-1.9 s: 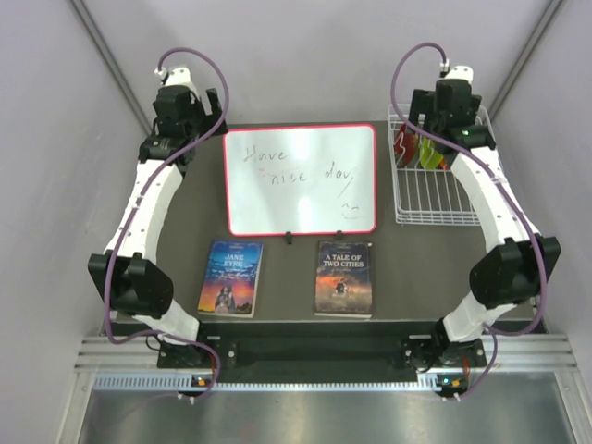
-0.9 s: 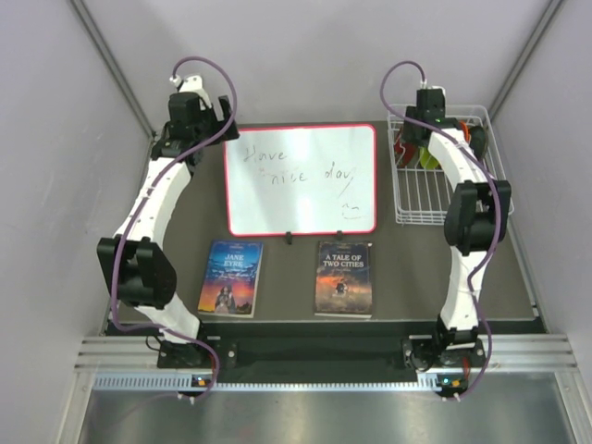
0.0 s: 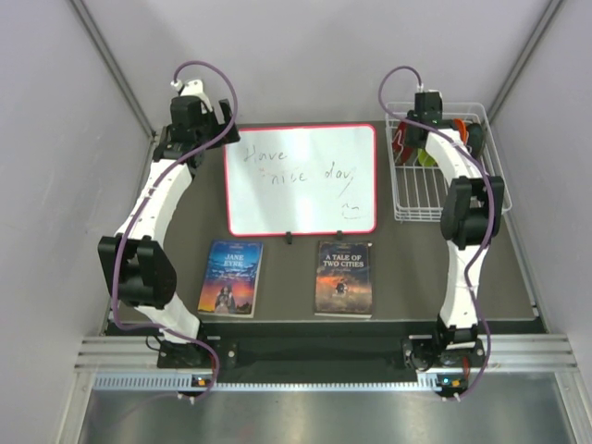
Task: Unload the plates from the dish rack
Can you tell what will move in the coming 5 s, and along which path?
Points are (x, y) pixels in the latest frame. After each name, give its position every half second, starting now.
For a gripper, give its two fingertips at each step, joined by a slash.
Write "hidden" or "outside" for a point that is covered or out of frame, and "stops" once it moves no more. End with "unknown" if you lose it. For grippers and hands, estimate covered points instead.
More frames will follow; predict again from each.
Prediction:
red floral plate: (404, 142) (404, 142) (405, 142) (407, 145) (409, 147) (410, 149) (410, 149) (411, 146) (404, 144) (389, 143) (372, 147)
lime green plate: (432, 142) (432, 142) (434, 144) (439, 148) (443, 151) stops
orange plate: (454, 142) (454, 142) (456, 143) (460, 148) (463, 153) stops
dark teal plate: (473, 143) (473, 143) (474, 145) (478, 152) (482, 156) stops
robot's left gripper: (205, 136)/(236, 129) (205, 136)/(236, 129) (205, 137)/(236, 130) (205, 138)/(235, 131) (205, 138)/(235, 131) (205, 139)/(235, 132) (204, 138)/(235, 132) (204, 138)/(235, 131) (203, 138)/(234, 131) (212, 135)/(242, 129) (237, 151)/(260, 142)
robot's right gripper: (409, 143)/(416, 144) (408, 147)/(416, 148) (410, 145)/(413, 146) (412, 149)/(415, 149) (415, 151)/(418, 151) (417, 129)/(427, 130) (415, 136)/(426, 138) (419, 142)/(422, 142) (426, 130)/(429, 130) (437, 103)/(441, 104) (382, 145)/(385, 146)

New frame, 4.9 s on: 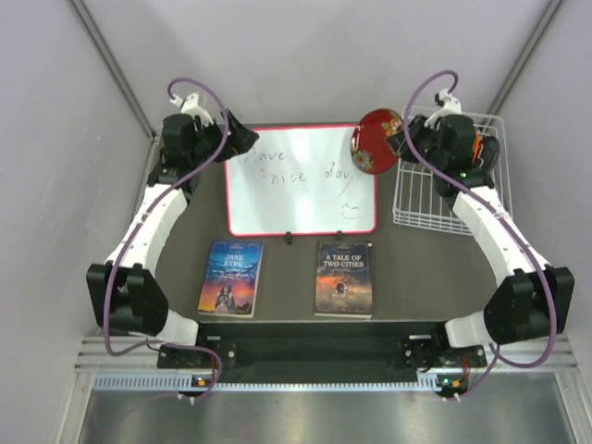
red floral plate: (376, 142) (346, 175) (324, 189) (310, 192) (299, 190) (214, 152) (197, 165) (190, 179) (191, 186) (193, 192) (193, 196)
robot's left gripper: (233, 144)/(257, 135) (265, 192)/(285, 186) (286, 194)/(304, 191) (295, 190)/(296, 190) (280, 184)/(282, 184) (192, 151)/(195, 150) (167, 162)/(169, 160) (174, 189)/(176, 188) (178, 193)/(180, 191) (178, 204)/(183, 198) (169, 211)/(181, 197)
robot's right gripper: (388, 139)/(390, 139) (358, 170)/(360, 171) (332, 185)/(334, 186) (319, 188)/(320, 189) (323, 182)/(333, 184) (383, 153)/(400, 156) (391, 162)/(408, 164) (393, 166)/(410, 169) (396, 165)/(412, 169) (398, 167)/(415, 171) (411, 158)/(429, 164)

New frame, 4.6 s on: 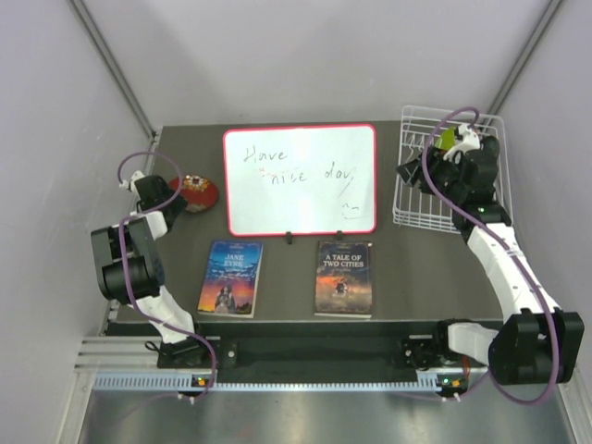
lime green plate: (445, 151) (445, 151) (445, 151) (445, 151) (445, 151) (445, 151) (444, 148) (452, 116) (396, 147) (345, 189) (338, 193)
robot's left gripper: (177, 206)/(184, 199) (168, 211)/(181, 197) (163, 200)/(176, 185) (216, 163)/(229, 154) (254, 165)/(267, 160) (264, 164)/(278, 162) (273, 167)/(286, 166) (270, 167)/(285, 166) (279, 162)/(293, 160) (307, 186)/(318, 186) (318, 191)/(318, 191)
robot's right gripper: (399, 167)/(415, 172) (412, 158)/(431, 163) (422, 159)/(446, 166) (434, 154)/(460, 162) (438, 150)/(458, 156) (443, 140)/(461, 145) (454, 148)/(454, 148) (471, 113)/(471, 113) (418, 145)/(418, 145) (362, 189)/(363, 189) (354, 194)/(354, 194)

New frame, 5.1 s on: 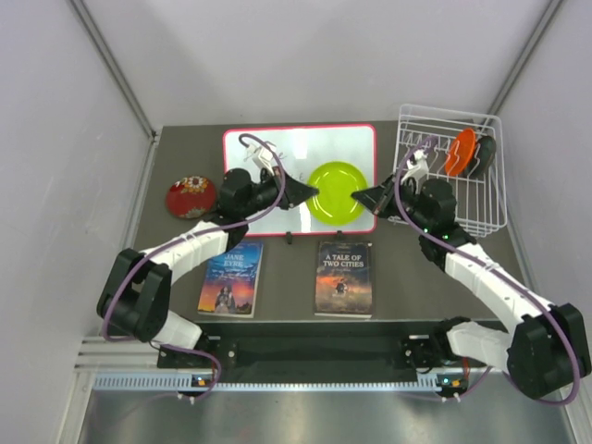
lime green plate: (337, 193) (300, 169) (184, 143) (187, 163) (191, 183) (188, 190) (189, 194) stops
robot's left gripper: (318, 190)/(318, 190) (276, 169)/(277, 169) (167, 153)/(167, 153) (169, 186)/(169, 185) (179, 197)/(179, 196) (174, 203)/(175, 202) (179, 212)/(185, 203) (172, 210)/(187, 190) (184, 181)/(201, 163) (234, 172)/(252, 163) (262, 173)/(279, 168)
robot's right gripper: (353, 194)/(353, 194) (358, 184)/(372, 185) (383, 173)/(400, 175) (392, 172)/(409, 175) (397, 176)/(414, 180) (398, 177)/(415, 181) (407, 176)/(424, 181) (434, 159)/(454, 166) (454, 148)/(474, 155) (465, 145)/(482, 152) (462, 154)/(472, 157)

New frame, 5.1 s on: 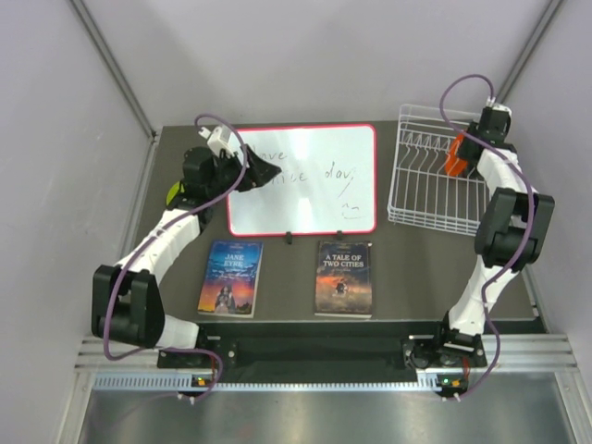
orange plate: (460, 153) (460, 152) hidden (418, 120) (356, 165) (334, 181) (294, 178) (225, 155) (180, 173) (188, 194) (190, 196)
robot's left gripper: (262, 173)/(279, 169) (264, 173)/(281, 169) (261, 172)/(279, 168) (260, 171)/(279, 167) (284, 165)/(298, 162) (303, 171)/(311, 170) (300, 174)/(300, 174) (206, 151)/(206, 151) (160, 180)/(160, 180) (170, 200)/(170, 199) (171, 200)/(172, 198)
robot's right gripper: (463, 154)/(472, 157) (471, 156)/(472, 156) (480, 138)/(481, 139) (462, 123)/(462, 123) (366, 180)/(367, 180) (345, 188)/(346, 188) (342, 187)/(353, 186) (375, 174)/(393, 175) (387, 172)/(406, 174) stops

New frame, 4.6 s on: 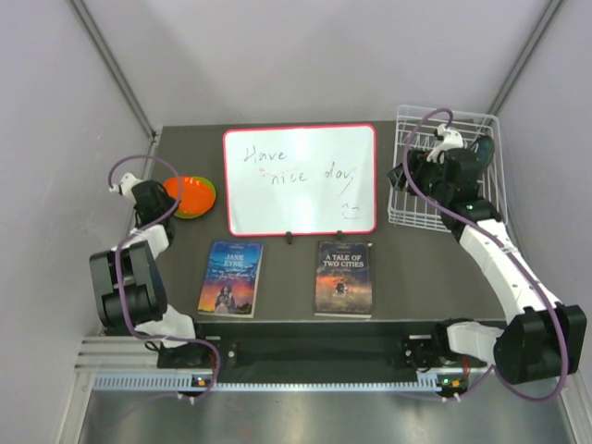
robot's left gripper: (169, 199)/(170, 199) (172, 201)/(174, 198) (171, 209)/(182, 195) (167, 211)/(186, 190) (204, 174)/(223, 158) (268, 170)/(287, 164) (276, 170)/(295, 166) stops
robot's right gripper: (389, 173)/(408, 175) (388, 176)/(407, 178) (405, 167)/(426, 170) (436, 156)/(460, 161) (472, 162)/(494, 171) (477, 146)/(497, 153) (477, 152)/(493, 158) (477, 158)/(491, 163) (483, 157)/(490, 161) stops

